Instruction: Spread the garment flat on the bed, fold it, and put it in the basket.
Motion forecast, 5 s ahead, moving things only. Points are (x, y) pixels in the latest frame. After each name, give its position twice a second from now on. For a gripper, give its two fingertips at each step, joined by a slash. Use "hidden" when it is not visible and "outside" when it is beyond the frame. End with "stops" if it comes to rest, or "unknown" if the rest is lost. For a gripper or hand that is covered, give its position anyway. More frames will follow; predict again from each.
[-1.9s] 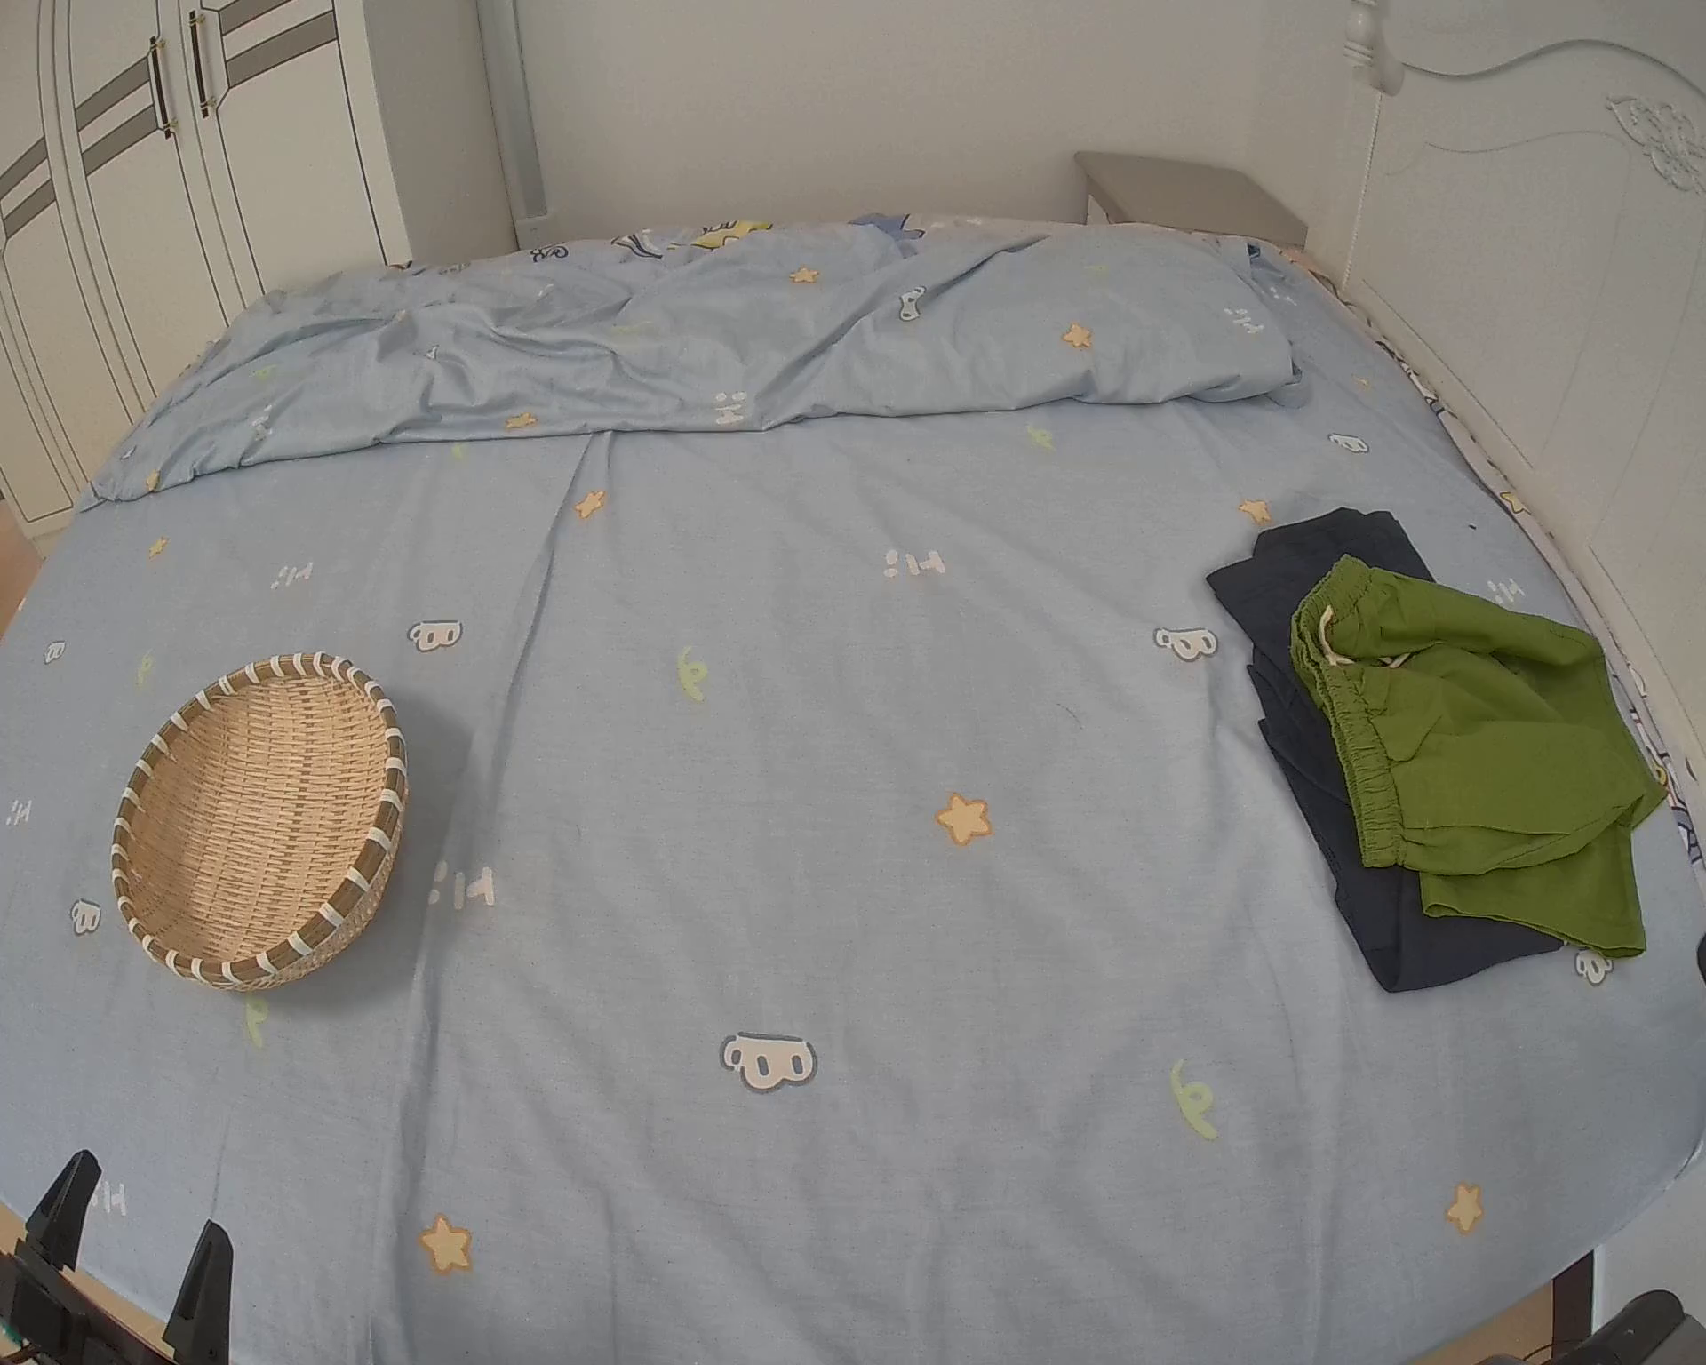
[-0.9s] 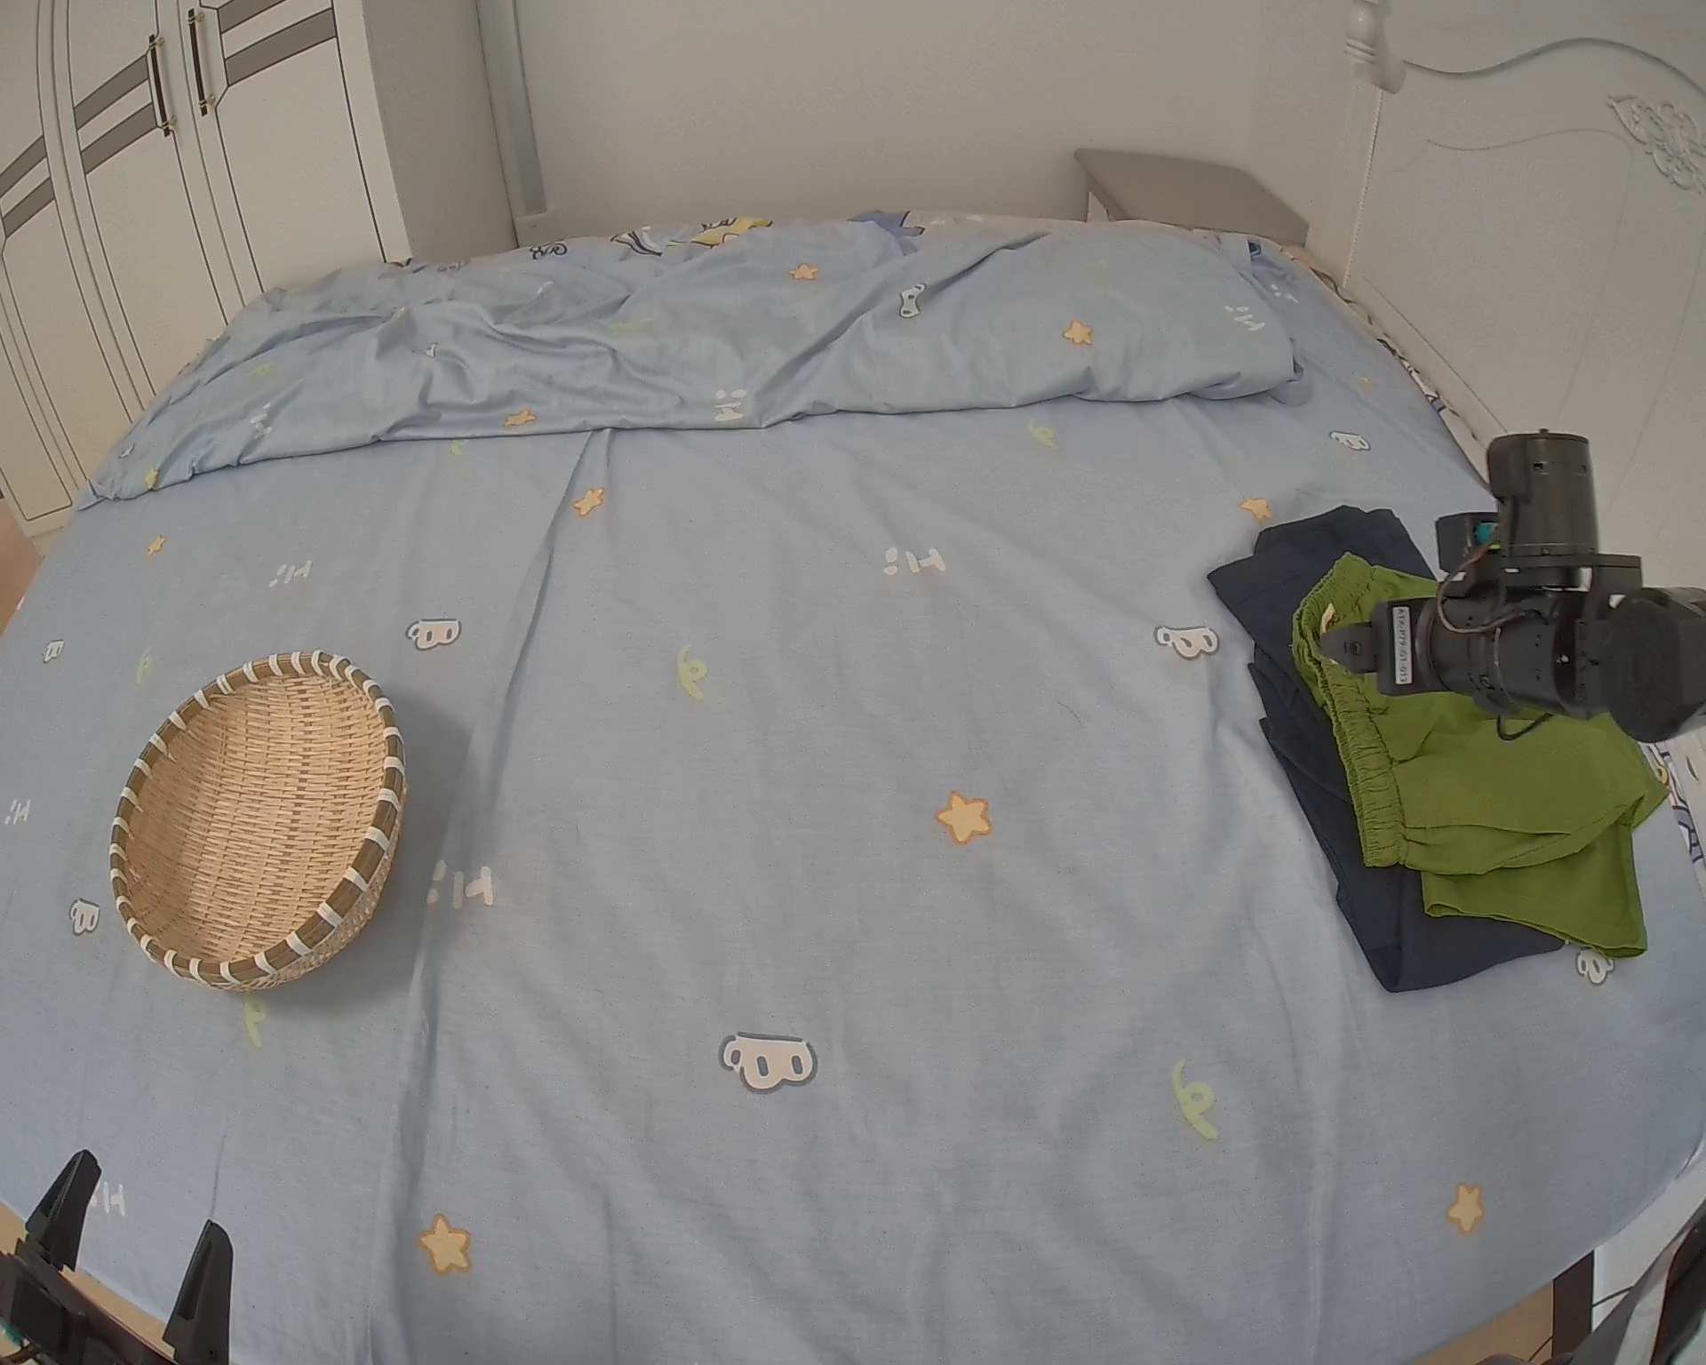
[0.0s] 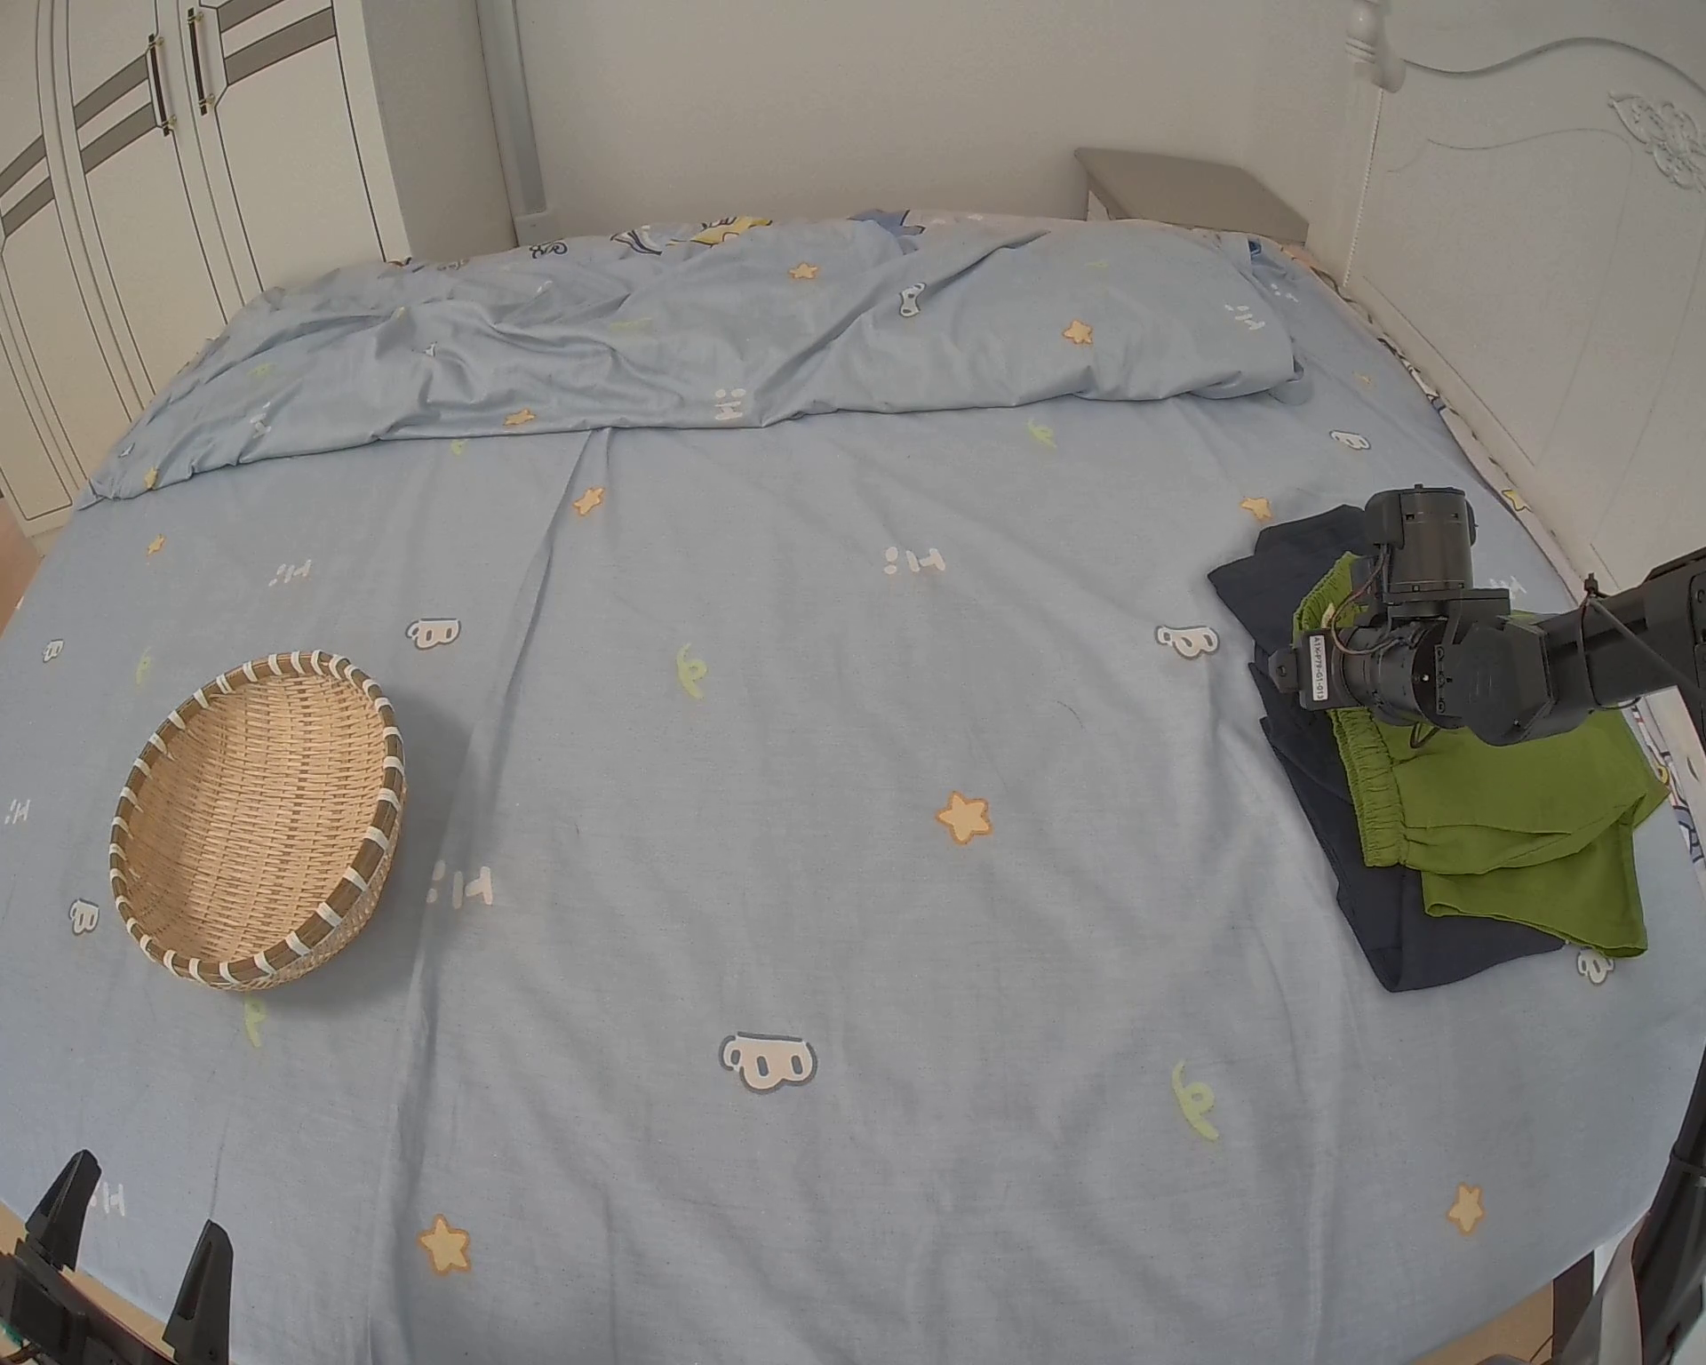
green drawstring shorts: (1482, 752) (1482, 752) (1482, 757) (1407, 784) (1333, 811) (1199, 868) (1081, 918) (1053, 922) stops
robot's left gripper: (85, 1147)/(208, 1220) (85, 1147)/(208, 1220) (85, 1146)/(208, 1220) (85, 1146)/(208, 1220) (85, 1146)/(208, 1220) (85, 1147)/(208, 1220) (86, 1146)/(209, 1221) (70, 1134)/(189, 1211) (94, 1020)/(172, 1138) (400, 1015)/(474, 1042) (628, 1131)/(708, 1113)
robot's right gripper: (1268, 669)/(1377, 654) (1278, 674)/(1345, 664) (1303, 685)/(1316, 683) (1287, 662)/(1301, 662) (1079, 655)/(1099, 656) (734, 718)/(759, 721) (707, 794)/(747, 798) (691, 860)/(878, 861) (892, 687)/(1065, 736) (1135, 652)/(1258, 718) (1303, 661)/(1389, 734)

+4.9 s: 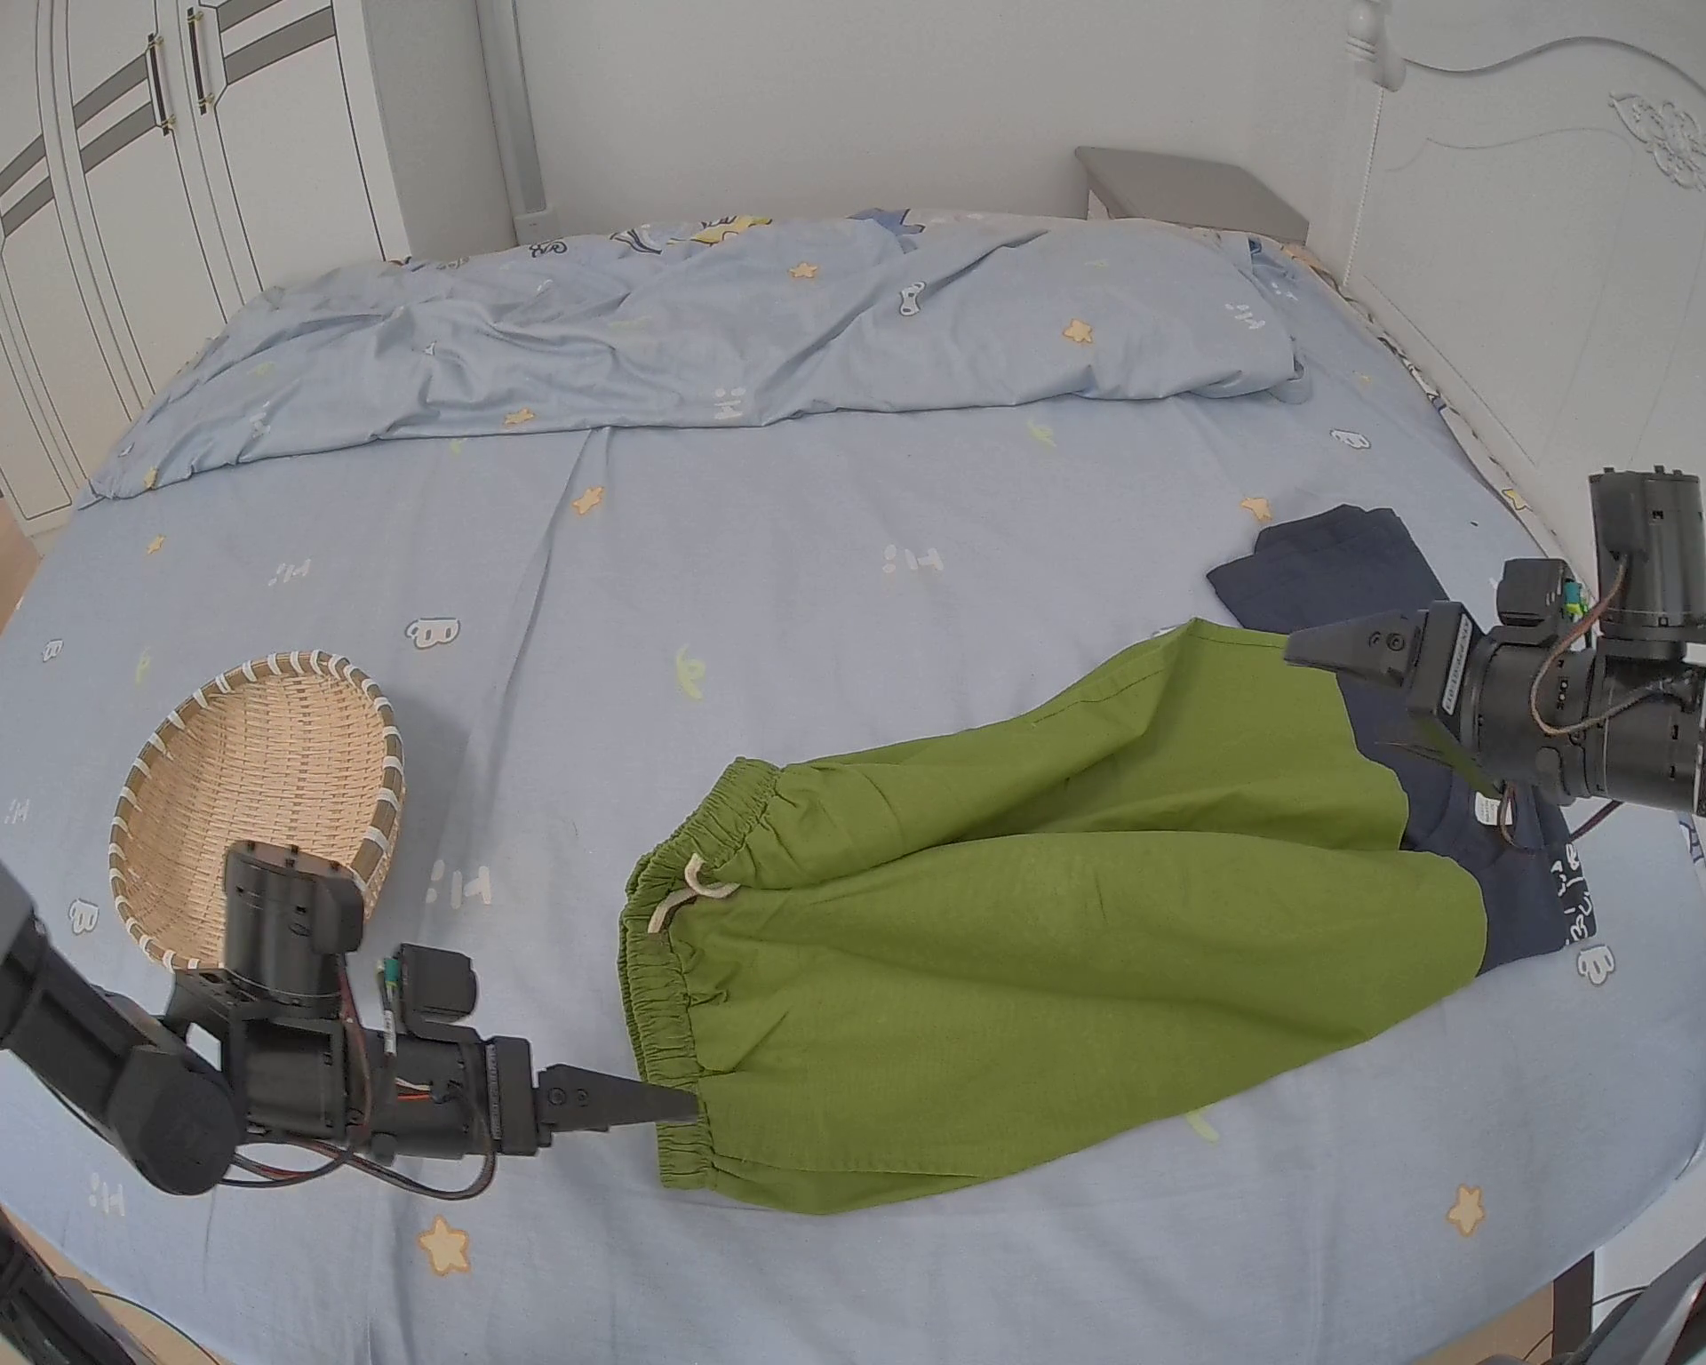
green drawstring shorts: (1053, 922) (1053, 922) (1053, 923) (1053, 924) (1051, 926) (1032, 947) (1010, 965) (1002, 968) (1002, 968) (1002, 968) (988, 979)
robot's left gripper: (599, 1104)/(680, 1094) (681, 1146)/(760, 1120) (663, 1160)/(741, 1130) (664, 1130)/(739, 1099) (701, 1132)/(708, 1129) (619, 1100)/(626, 1094) (514, 1082)/(521, 1075) stops
robot's right gripper: (1281, 655)/(1371, 728) (1325, 665)/(1407, 738) (1323, 669)/(1405, 742) (1311, 679)/(1396, 750) (1309, 680)/(1394, 751) (1302, 699)/(1388, 767) (1305, 909)/(1390, 951) (1322, 1129)/(1401, 1138) (1308, 1177)/(1377, 1182) (1278, 1178)/(1339, 1184) (1282, 1196)/(1317, 1201)

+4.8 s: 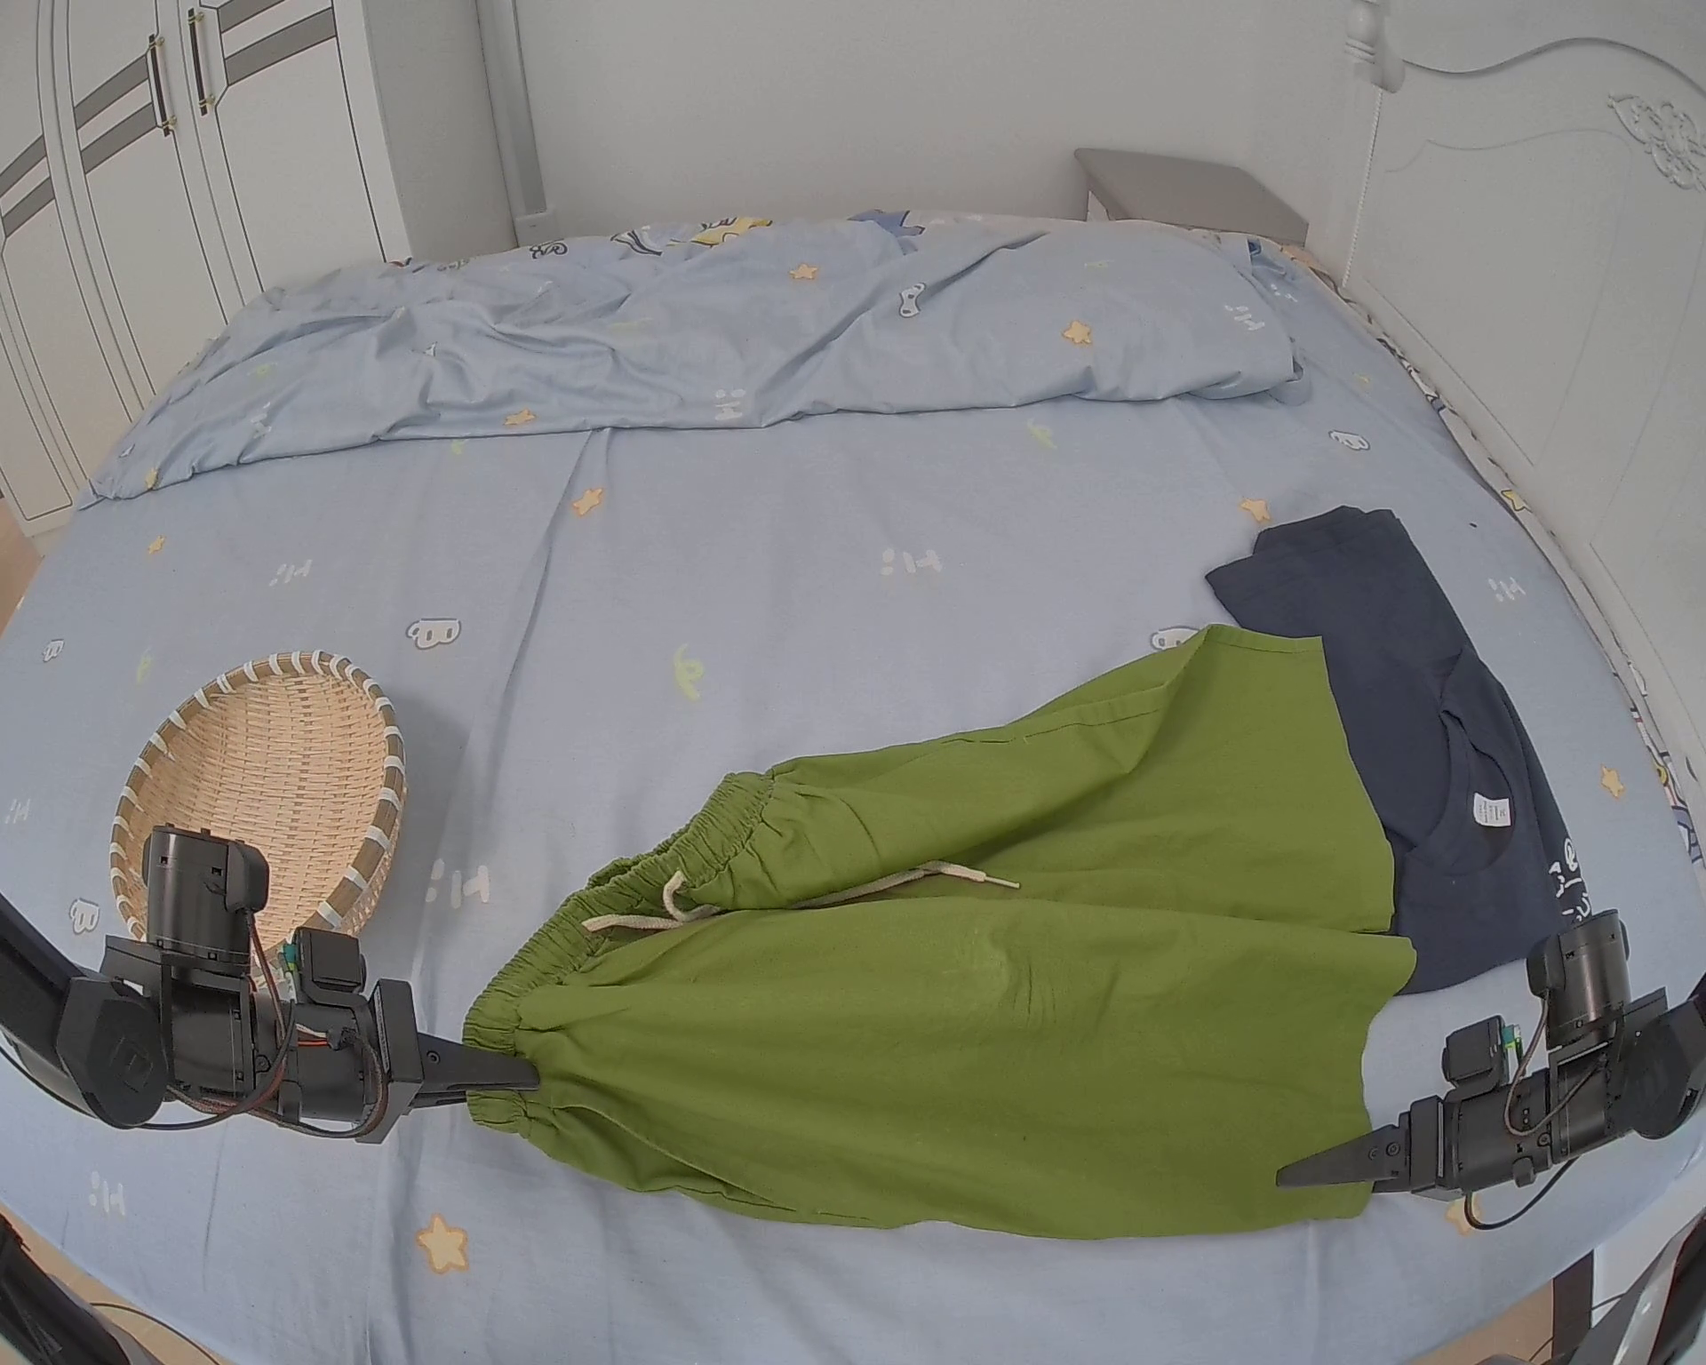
green drawstring shorts: (1002, 968) (967, 997) (931, 1026) (916, 1041) (914, 1049) (912, 1056) (912, 1056) (912, 1056) (908, 1052) (895, 1038) (882, 1024)
robot's left gripper: (516, 1069)/(522, 1063) (509, 1066)/(515, 1059) (440, 1152)/(446, 1146) (389, 1232)/(395, 1229) (390, 1261)/(416, 1249) (340, 1224)/(390, 1183) (341, 919)/(390, 826) (446, 928)/(508, 830) (550, 897)/(624, 814) (613, 894)/(621, 887) (587, 805)/(595, 795)
robot's right gripper: (1271, 1187)/(1326, 1195) (1313, 1205)/(1318, 1206) (1293, 1254)/(1297, 1254) (1274, 1260)/(1279, 1258) (1258, 1293)/(1290, 1283) (1252, 1260)/(1319, 1238) (1313, 959)/(1368, 958) (1383, 799)/(1426, 807) (1316, 735)/(1369, 742) (1290, 756)/(1348, 764) (1288, 757)/(1346, 765)

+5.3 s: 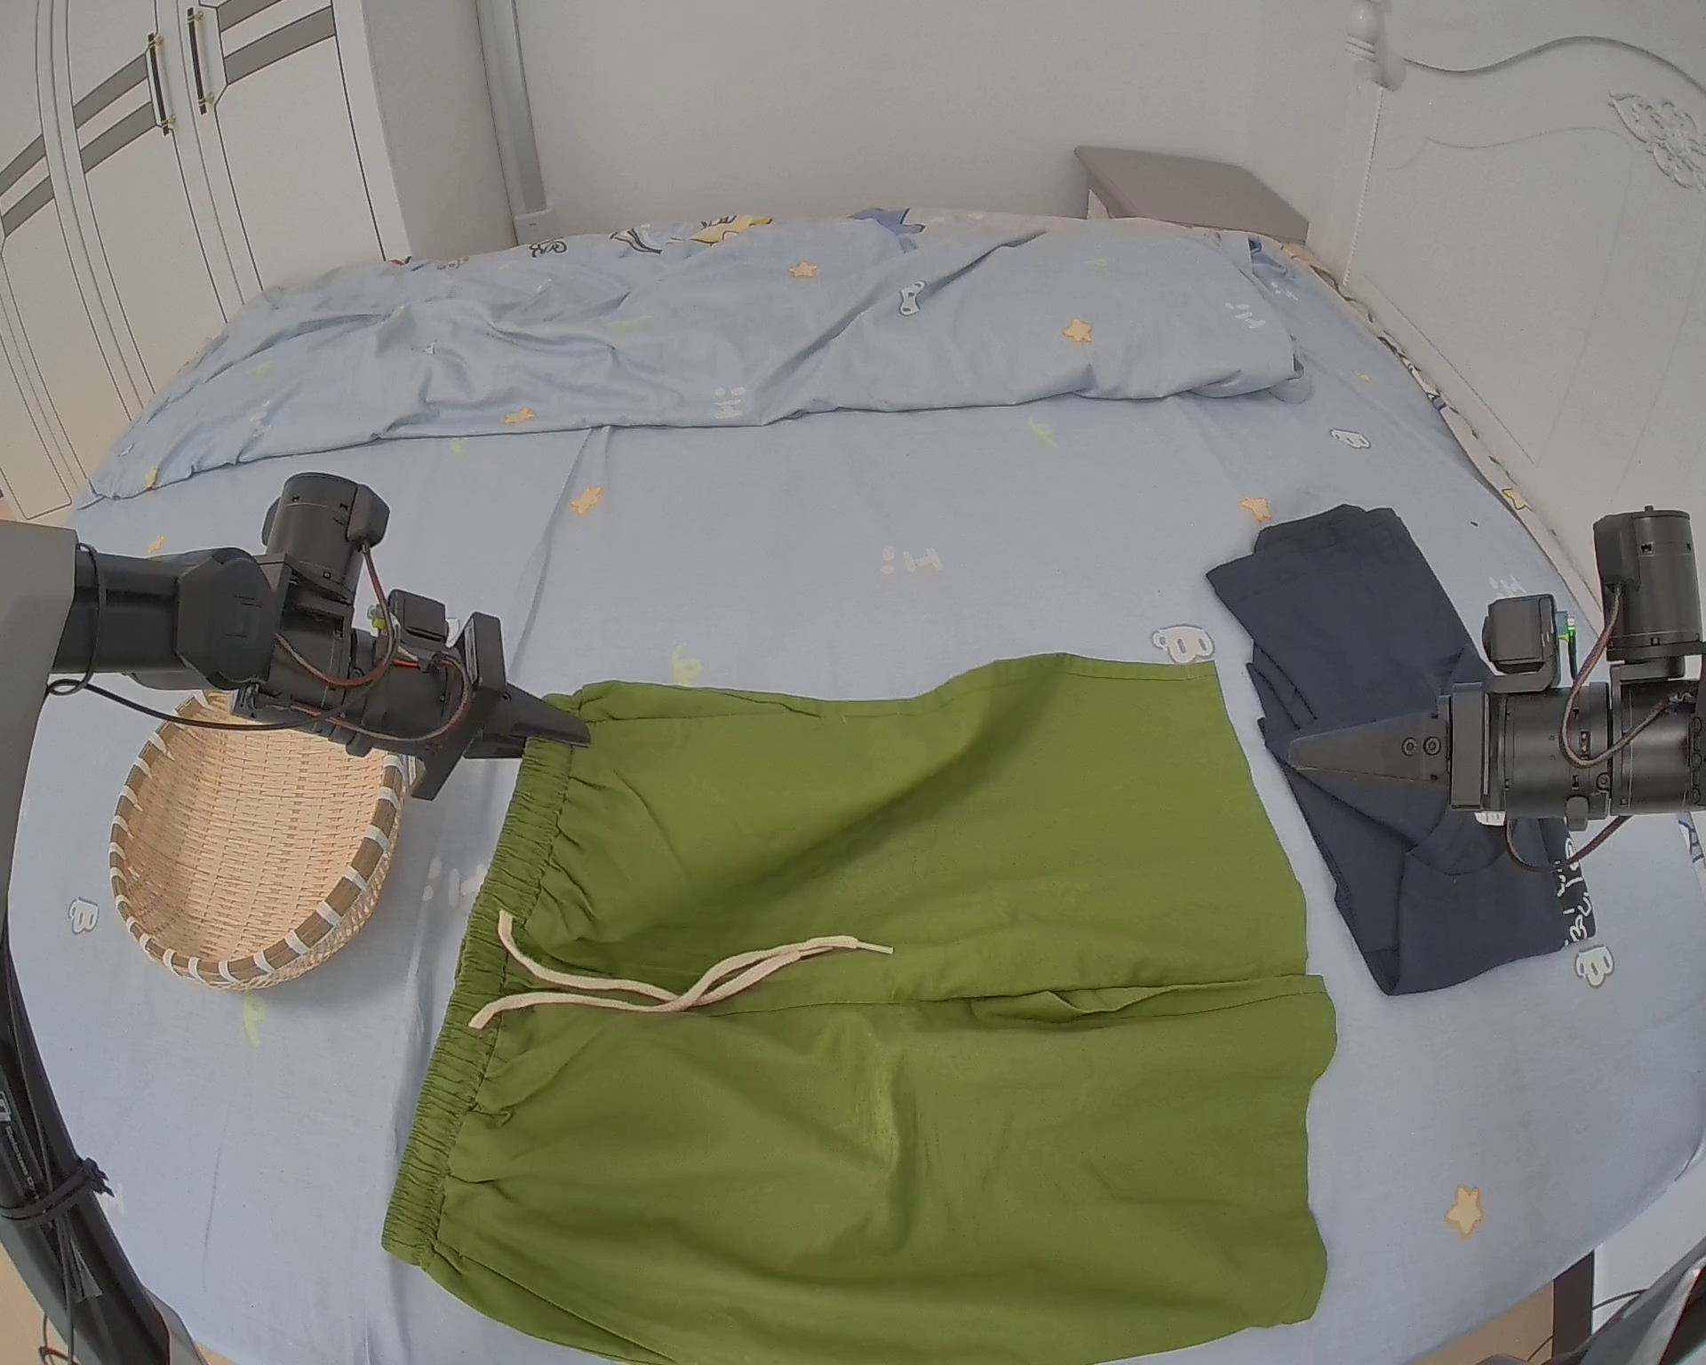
green drawstring shorts: (874, 1010) (869, 997) (869, 994) (869, 994) (869, 991) (869, 985) (867, 980) stops
robot's left gripper: (566, 735)/(574, 725) (528, 712)/(535, 703) (513, 714)/(521, 705) (511, 719)/(519, 711) (514, 725)/(521, 716) (514, 723)/(521, 715) (493, 707)/(500, 698) (471, 714)/(501, 677) (462, 732)/(528, 649) (476, 747)/(547, 660) (537, 940)/(622, 861)
robot's right gripper: (1287, 758)/(1346, 765) (1236, 683)/(1301, 701) (1188, 645)/(1253, 664) (1157, 675)/(1221, 691) (1143, 685)/(1202, 698) (1164, 680)/(1169, 681) (1156, 574)/(1161, 575) (1139, 562)/(1144, 564) (1105, 548)/(1179, 571) (1161, 632)/(1235, 660) (1226, 906)/(1296, 928)

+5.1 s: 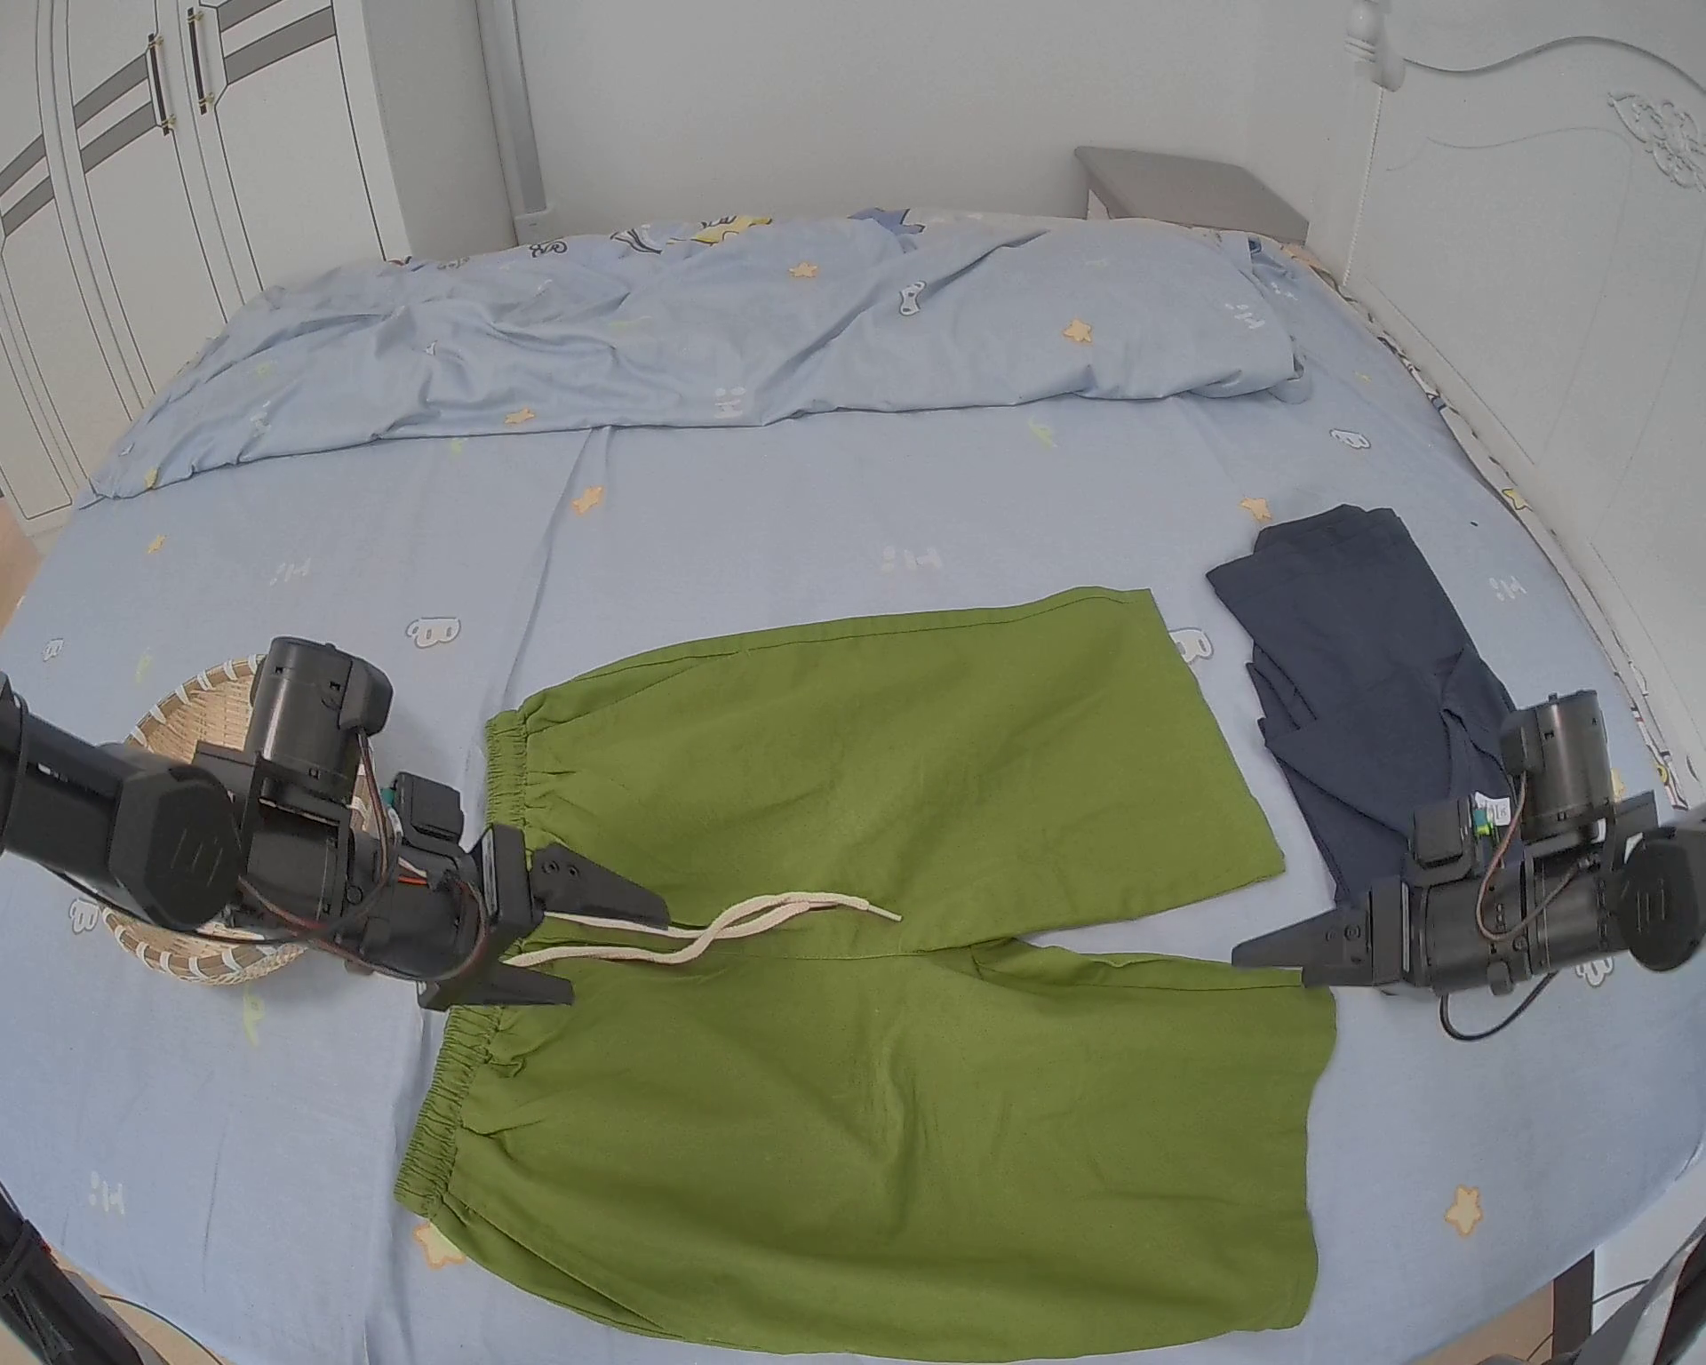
robot's left gripper: (563, 975)/(653, 901) (598, 1021)/(692, 957) (599, 1025)/(693, 962) (598, 1023)/(693, 959) (600, 1024)/(694, 960) (599, 1023)/(693, 959) (598, 1020)/(691, 955) (593, 1015)/(684, 949) (436, 1054)/(505, 977) (386, 1185)/(448, 1136) (400, 1196)/(462, 1143)
robot's right gripper: (1228, 959)/(1295, 974) (1167, 1077)/(1235, 1067) (1175, 1113)/(1244, 1101) (1269, 1017)/(1330, 1023) (1237, 1058)/(1303, 1058) (1208, 973)/(1269, 995) (1225, 913)/(1279, 948) (1265, 839)/(1309, 891) (1319, 809)/(1354, 867) (1280, 937)/(1322, 973) (1265, 959)/(1307, 991)

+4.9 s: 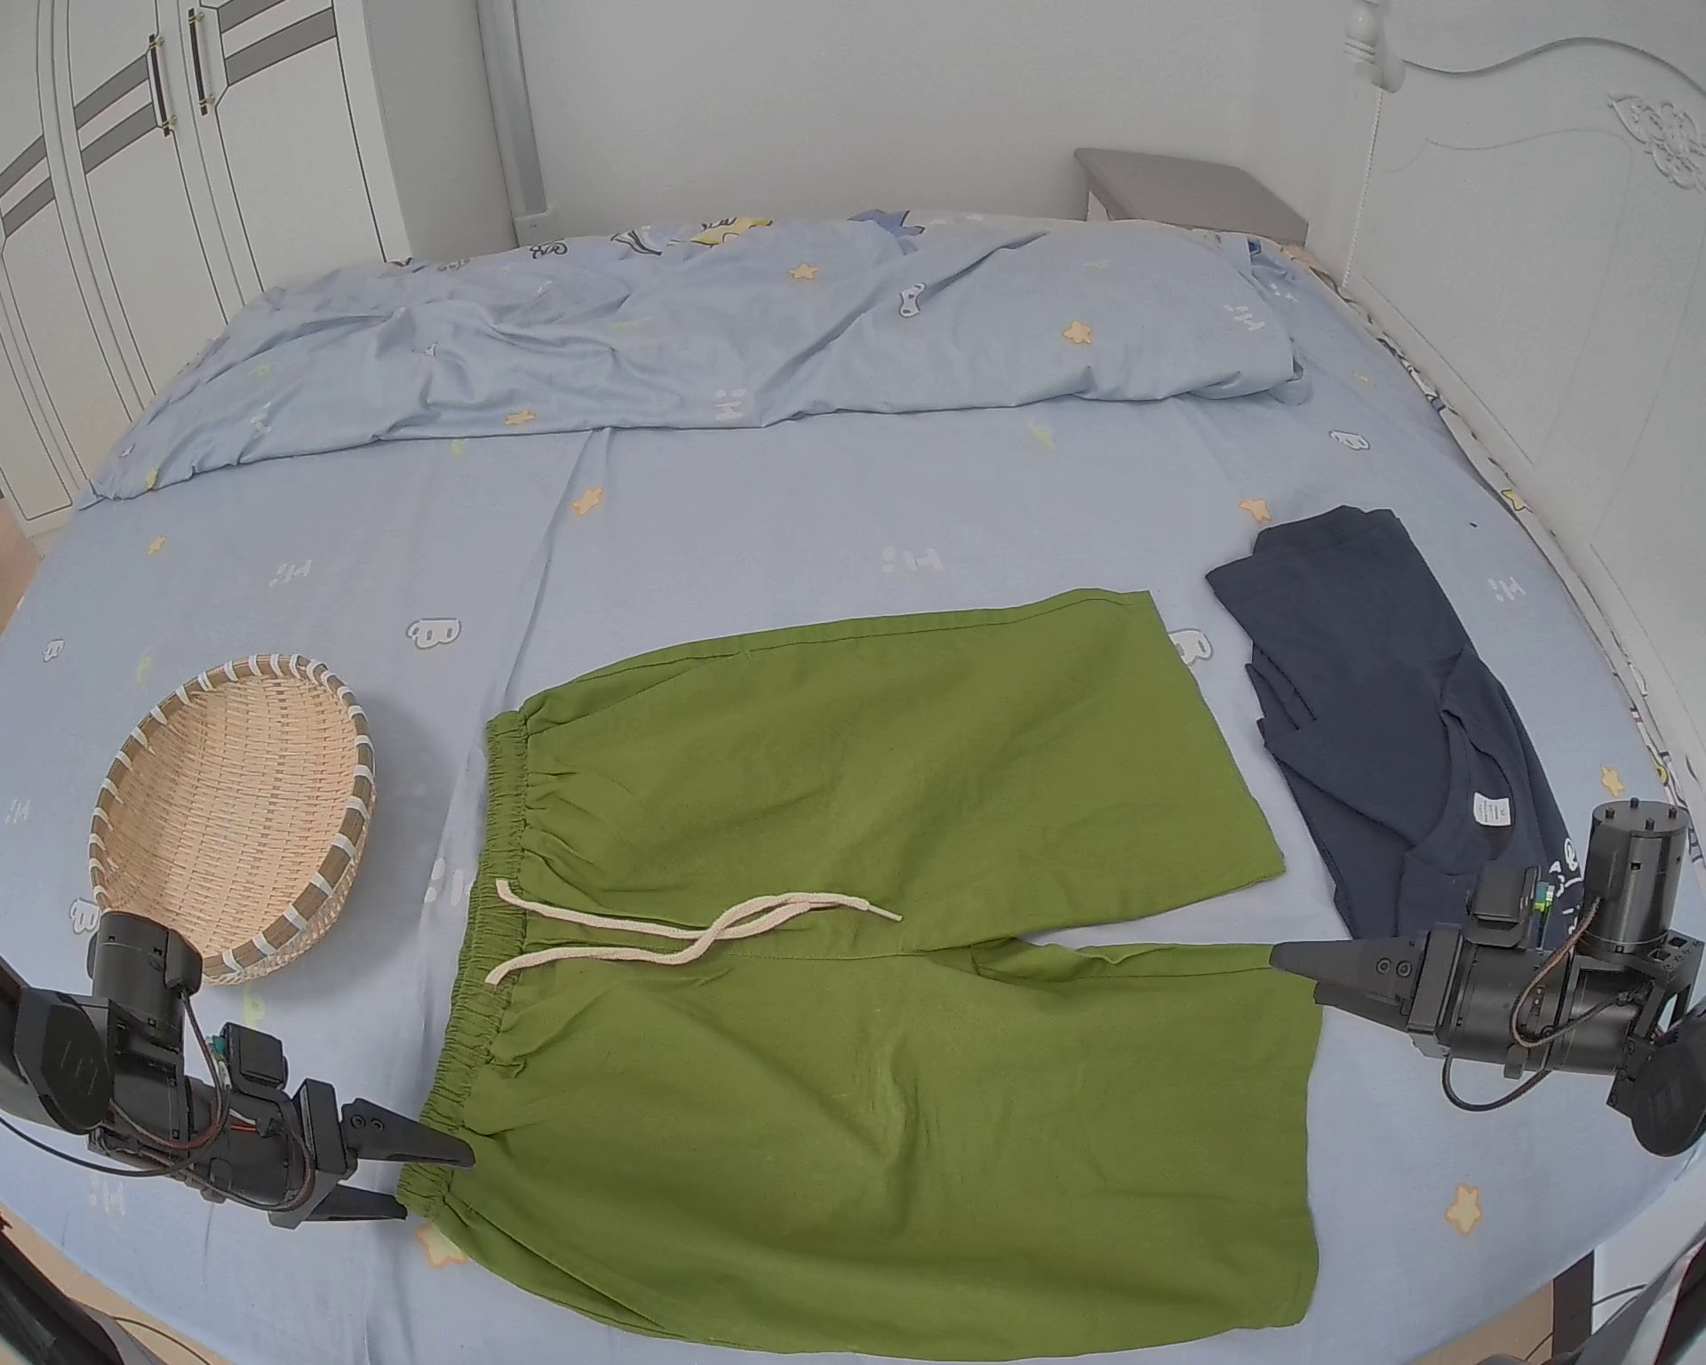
green drawstring shorts: (864, 970) (864, 970) (866, 973) (864, 989) (864, 992) (864, 992) (864, 993) (866, 997) (868, 1002) (873, 989) (890, 911)
robot's left gripper: (397, 1198)/(459, 1146) (423, 1170)/(471, 1124) (437, 1161)/(443, 1156) (420, 1204)/(426, 1202) (420, 1212)/(425, 1210) (418, 1215)/(424, 1212) (419, 1215)/(424, 1213) (418, 1216)/(424, 1213) (418, 1216)/(423, 1214) (414, 1223)/(419, 1219) (393, 1025)/(397, 1017)
robot's right gripper: (1265, 959)/(1308, 991) (1265, 959)/(1308, 990) (1265, 1018)/(1312, 1041) (1279, 1213)/(1343, 1207) (1259, 1309)/(1327, 1270) (1221, 1345)/(1292, 1300) (1193, 1342)/(1263, 1299) (1211, 1340)/(1257, 1316) (1271, 1329)/(1277, 1326) (1291, 1319)/(1297, 1316) (1330, 1023)/(1335, 1023)

